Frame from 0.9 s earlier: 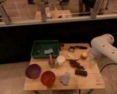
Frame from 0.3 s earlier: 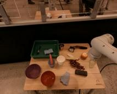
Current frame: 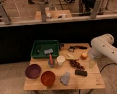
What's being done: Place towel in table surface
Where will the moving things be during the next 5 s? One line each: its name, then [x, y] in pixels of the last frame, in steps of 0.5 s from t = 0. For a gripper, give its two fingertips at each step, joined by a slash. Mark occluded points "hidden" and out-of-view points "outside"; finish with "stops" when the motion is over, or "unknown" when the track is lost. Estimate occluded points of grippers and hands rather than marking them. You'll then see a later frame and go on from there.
robot's right gripper: [90, 67]/[87, 54] [90, 67]/[87, 54] [90, 67]/[87, 54] [90, 67]/[87, 54] [90, 67]/[87, 54] [86, 72]/[81, 59] [83, 73]/[78, 61] [82, 74]/[76, 61] [74, 77]/[68, 65] [71, 81]/[65, 69] [69, 82]/[63, 72]

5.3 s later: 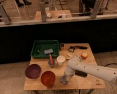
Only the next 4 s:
blue-gray towel: [65, 79] [65, 76] [69, 71] [74, 66] [71, 67] [68, 73] [66, 77] [66, 79] [65, 80]
robot's right gripper: [67, 81]/[63, 75] [65, 76]/[65, 75] [72, 68]/[71, 67] [76, 65]/[76, 64] [72, 66]/[71, 65] [69, 71]/[69, 70] [68, 75]/[67, 74] [68, 81]/[64, 73] [70, 84]/[63, 72]

